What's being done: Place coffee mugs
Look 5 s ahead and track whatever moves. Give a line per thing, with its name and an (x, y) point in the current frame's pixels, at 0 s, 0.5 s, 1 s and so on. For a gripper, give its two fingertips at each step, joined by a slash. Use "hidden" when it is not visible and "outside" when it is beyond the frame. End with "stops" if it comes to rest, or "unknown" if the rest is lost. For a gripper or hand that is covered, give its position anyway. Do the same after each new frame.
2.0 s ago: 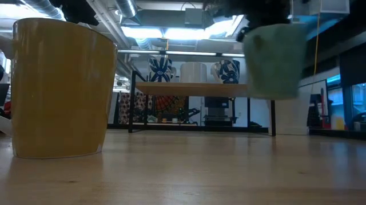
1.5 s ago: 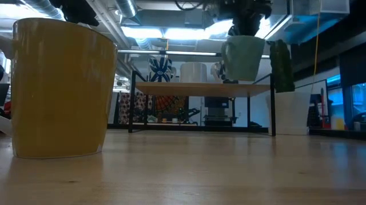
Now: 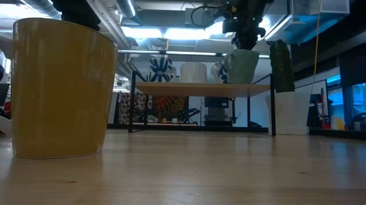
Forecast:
robot's right gripper: (238, 64)/(238, 64) (237, 64)/(236, 64) (236, 64)/(235, 64) (232, 51)/(230, 51) (240, 33)/(237, 35) (244, 50)/(238, 51) (245, 53)/(240, 53) (248, 56)/(243, 57) (251, 65)/(250, 65) (233, 36)/(228, 39) (240, 41)/(233, 42)

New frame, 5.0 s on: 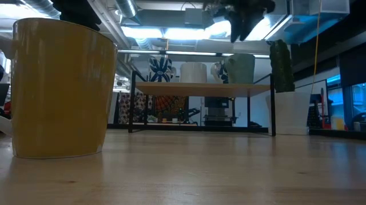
green mug: (240, 69) (240, 69) (239, 69) (233, 66) (224, 63) (217, 64) (210, 64) (208, 67) (207, 67) (201, 67) (192, 67)
robot's right gripper: (240, 41)/(233, 42) (251, 58)/(243, 59) (246, 62)/(243, 62) (244, 61)/(243, 62) (226, 50)/(226, 50) (219, 58)/(219, 58) (216, 57)/(215, 57) (209, 54)/(206, 54) (221, 40)/(219, 40) (223, 61)/(221, 61) (211, 61)/(210, 60)

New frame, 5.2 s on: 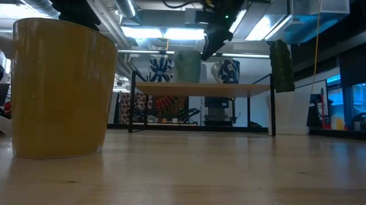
green mug: (188, 67) (177, 67) (168, 66) (162, 66) (156, 66) stops
robot's left gripper: (98, 28)/(99, 23) (98, 28)/(99, 23) (97, 29)/(98, 24) (97, 29)/(98, 24) (97, 29)/(99, 24) (97, 29)/(99, 24) (104, 20)/(105, 14) (109, 13)/(111, 7) (110, 10)/(112, 2) (109, 3)/outside (107, 7)/outside
robot's right gripper: (203, 60)/(202, 59) (193, 62)/(192, 61) (184, 56)/(184, 54) (180, 66)/(180, 66) (171, 62)/(172, 60) (174, 47)/(174, 46) (187, 16)/(188, 14) (211, 23)/(211, 23) (230, 21)/(228, 24) (259, 22)/(255, 25) (300, 23)/(294, 28)

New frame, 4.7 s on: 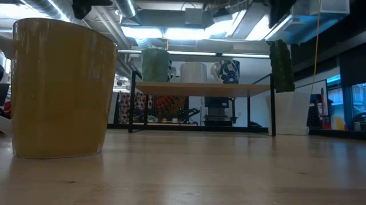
lavender mug: hidden hidden hidden hidden hidden hidden hidden hidden (252, 75) (210, 57) (199, 64)
robot's left gripper: (109, 3)/outside (107, 7)/outside (108, 8)/outside (108, 8)/outside (108, 8)/outside (108, 10)/(107, 1) (108, 10)/(108, 2) stops
robot's right gripper: (273, 24)/(269, 28) (314, 27)/(307, 33) outside/(350, 40) outside outside outside outside outside (245, 61)/(245, 61) (214, 49)/(214, 49) (205, 58)/(205, 58)

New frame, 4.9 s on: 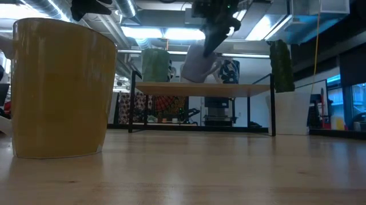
lavender mug: (199, 64) (199, 64) (194, 65) (193, 66) stops
yellow mug: (60, 89) (60, 89) (60, 89) (60, 89) (60, 89) (60, 89) (60, 89) (73, 90) (88, 91) (164, 48) (216, 35)
robot's left gripper: (108, 11)/(109, 4) (109, 12)/(109, 5) (109, 12)/(109, 5) (109, 12)/(109, 6) (109, 12)/(109, 5) (107, 6)/outside (105, 4)/outside (106, 5)/outside stops
robot's right gripper: (205, 57)/(205, 57) (206, 58)/(205, 58) (203, 57)/(201, 57) (203, 57)/(201, 56) (191, 29)/(189, 29) outside outside (117, 66)/(90, 52) (117, 71)/(115, 70) (204, 25)/(204, 25) (225, 18)/(225, 18)

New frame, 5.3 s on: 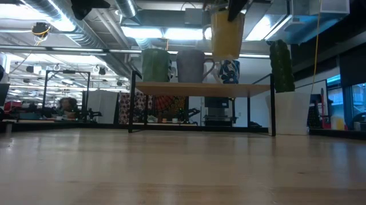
yellow mug: (226, 34) (233, 51) (234, 60) (233, 64) stops
robot's left gripper: (107, 6)/outside (108, 9)/(107, 1) (109, 12)/(109, 5) (109, 13)/(109, 5) (109, 13)/(109, 5) (109, 13)/(109, 5) (109, 13)/(109, 5) (109, 3)/outside outside outside (91, 29)/(84, 19)
robot's right gripper: (229, 22)/(229, 22) (240, 42)/(240, 42) (242, 51)/(242, 51) (240, 52)/(240, 52) (239, 52)/(239, 52) (240, 53)/(238, 53) (240, 52)/(235, 53) (234, 25)/(230, 26) outside outside (294, 32)/(289, 35)

